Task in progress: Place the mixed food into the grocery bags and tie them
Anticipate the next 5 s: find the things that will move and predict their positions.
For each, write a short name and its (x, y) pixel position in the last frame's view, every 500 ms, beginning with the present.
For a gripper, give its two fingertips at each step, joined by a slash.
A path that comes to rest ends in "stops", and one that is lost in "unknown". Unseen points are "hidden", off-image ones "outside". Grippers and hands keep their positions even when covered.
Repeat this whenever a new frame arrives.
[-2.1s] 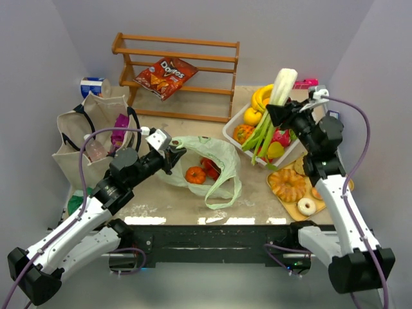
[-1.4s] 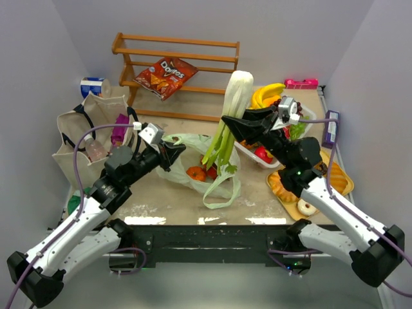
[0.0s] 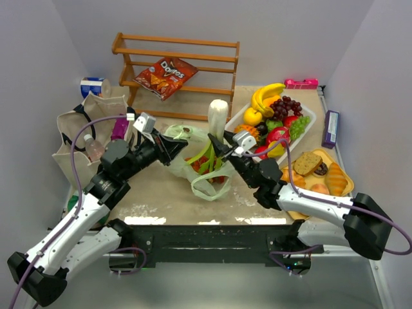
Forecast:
light green plastic bag: (202, 162) (202, 162) (201, 163) (200, 163) (199, 163) (197, 163) (195, 166) stops
celery bunch: (214, 138) (216, 133) (219, 132) (209, 141) (202, 152) (196, 162) (193, 165) stops
robot's left gripper: (187, 141)/(187, 141) (186, 142)/(186, 142) (178, 140)/(178, 140) (180, 134)/(180, 134) (181, 124)/(181, 124) (178, 125)/(178, 125) (176, 126)/(176, 126) (176, 126)/(176, 126) (176, 126)/(176, 126) (177, 128)/(177, 128) (179, 130)/(179, 130)
robot's right gripper: (209, 133)/(216, 128) (212, 127)/(219, 123) (221, 123)/(229, 118) (200, 139)/(206, 133) (191, 158)/(195, 151) (189, 161)/(193, 154) (191, 160)/(206, 140) (251, 120)/(274, 122) (270, 132)/(290, 143) (267, 138)/(285, 148) (268, 143)/(280, 149)

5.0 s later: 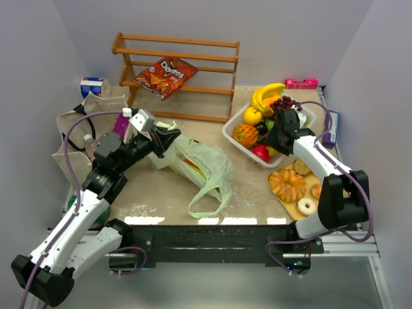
small orange pumpkin: (190, 164) (195, 168) (196, 169) (195, 171) (195, 171) hidden hidden hidden hidden hidden hidden
yellow star fruit: (274, 149) (268, 141) (216, 149) (192, 162) (189, 166) hidden hidden hidden hidden hidden hidden
brown bread slice: (308, 164) (308, 164) (308, 164) (308, 164) (308, 164) hidden (308, 164) (308, 164) (308, 164) (289, 158) (248, 145)
robot's left gripper: (180, 130)/(180, 130) (185, 140)/(185, 140) (187, 143)/(187, 143) (187, 144)/(187, 144) (187, 144)/(187, 144) (184, 142)/(184, 142) stops
robot's right gripper: (268, 143)/(279, 149) (266, 134)/(275, 138) (202, 138)/(208, 137) (168, 160)/(174, 158) (165, 166)/(179, 160) (187, 141)/(203, 136) (252, 129)/(275, 132) (301, 157)/(318, 169) (308, 158)/(319, 168) (316, 159)/(318, 161) (311, 120)/(311, 120)

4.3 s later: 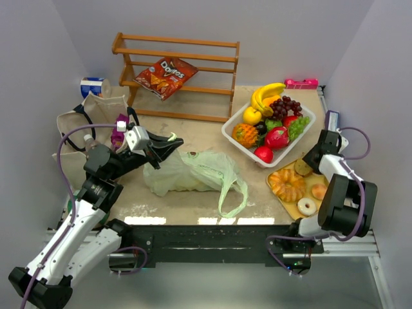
brown bread slice: (308, 164) (267, 151) (227, 138) (194, 150) (188, 163) (187, 166) (186, 166) (184, 165) (184, 165) (178, 162) (171, 159)
robot's left gripper: (183, 140)/(183, 140) (182, 140)/(182, 140) (184, 145)/(184, 145) (184, 145)/(184, 145) (184, 144)/(184, 144) (183, 144)/(183, 144) (180, 139)/(180, 139) (174, 131)/(174, 131) (174, 131)/(174, 131) (170, 127)/(170, 127) (159, 111)/(159, 111)
robot's right gripper: (309, 161)/(316, 167) (326, 143)/(326, 143) (247, 117)/(248, 117) (191, 144)/(191, 144) (182, 166)/(183, 166) (180, 175)/(191, 162) (207, 168)/(223, 152) (206, 216)/(216, 199) (202, 223)/(212, 207) (206, 212)/(206, 212) (243, 131)/(243, 130)

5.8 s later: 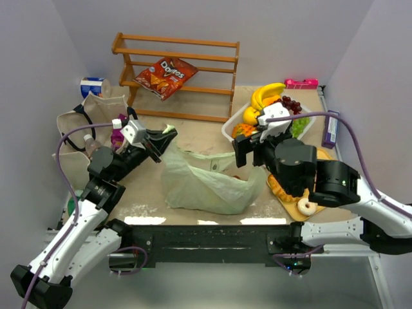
light green plastic bag: (210, 182) (211, 183) (211, 183) (211, 183) (213, 183) (214, 185) (214, 186) (215, 186) (214, 177) (205, 171) (201, 170)
red toy lobster: (235, 183) (239, 189) (239, 189) (239, 189) (239, 189) (239, 189) (239, 189) (240, 189) hidden (227, 176) hidden
robot's left gripper: (176, 131)/(176, 131) (166, 126)/(183, 144) (166, 125)/(183, 145) (164, 127)/(182, 148) (172, 125)/(187, 146) (186, 119)/(198, 141) (203, 127)/(208, 147) (210, 152)/(211, 165) (202, 148)/(202, 148) (181, 133)/(181, 133) (177, 135)/(177, 135)
robot's right gripper: (234, 140)/(263, 127) (189, 116)/(213, 101) (181, 123)/(201, 108) (185, 118)/(196, 110) (189, 116)/(189, 116) (189, 123)/(189, 123) (189, 125)/(189, 125) (190, 124)/(190, 124) (189, 126)/(203, 112) (220, 116)/(234, 96) (227, 148)/(235, 124)

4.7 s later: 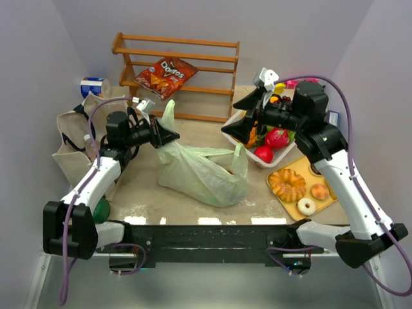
light green plastic bag: (201, 170) (201, 170) (200, 170) (200, 170) (202, 173) (202, 181) (202, 186) stops
red toy lobster: (227, 176) hidden hidden hidden hidden hidden (204, 182) (205, 186) stops
robot's left gripper: (179, 135)/(179, 135) (177, 135)/(177, 135) (177, 135)/(177, 135) (177, 135)/(177, 135) (186, 140)/(186, 140) (208, 164)/(208, 164) (201, 163)/(204, 174) (203, 160)/(205, 174) (206, 166)/(207, 168) stops
robot's right gripper: (222, 128)/(233, 106) (229, 153)/(236, 130) (226, 169)/(235, 149) (226, 169)/(238, 154) (235, 159)/(235, 159) (209, 167)/(209, 167) (209, 173)/(209, 173) (207, 181)/(207, 181) (207, 181)/(207, 181) (213, 186)/(220, 166) (218, 156)/(232, 148)

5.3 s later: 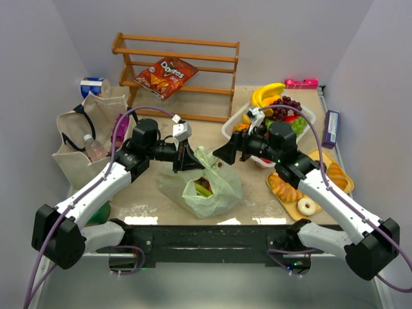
robot's left gripper: (205, 166)/(205, 166) (204, 164)/(204, 164) (202, 160)/(202, 160) (201, 167)/(201, 168) (198, 167)/(201, 175) (197, 170)/(200, 182) (199, 167)/(202, 176) (202, 170)/(202, 170) (202, 168)/(202, 168) stops
robot's right gripper: (214, 152)/(226, 144) (216, 147)/(216, 147) (195, 171)/(195, 171) (194, 179)/(194, 179) (195, 182)/(195, 182) (195, 182)/(195, 182) (195, 184)/(195, 184) (195, 187)/(195, 187) (210, 179)/(225, 164) (211, 194)/(226, 179) (202, 188)/(217, 174)

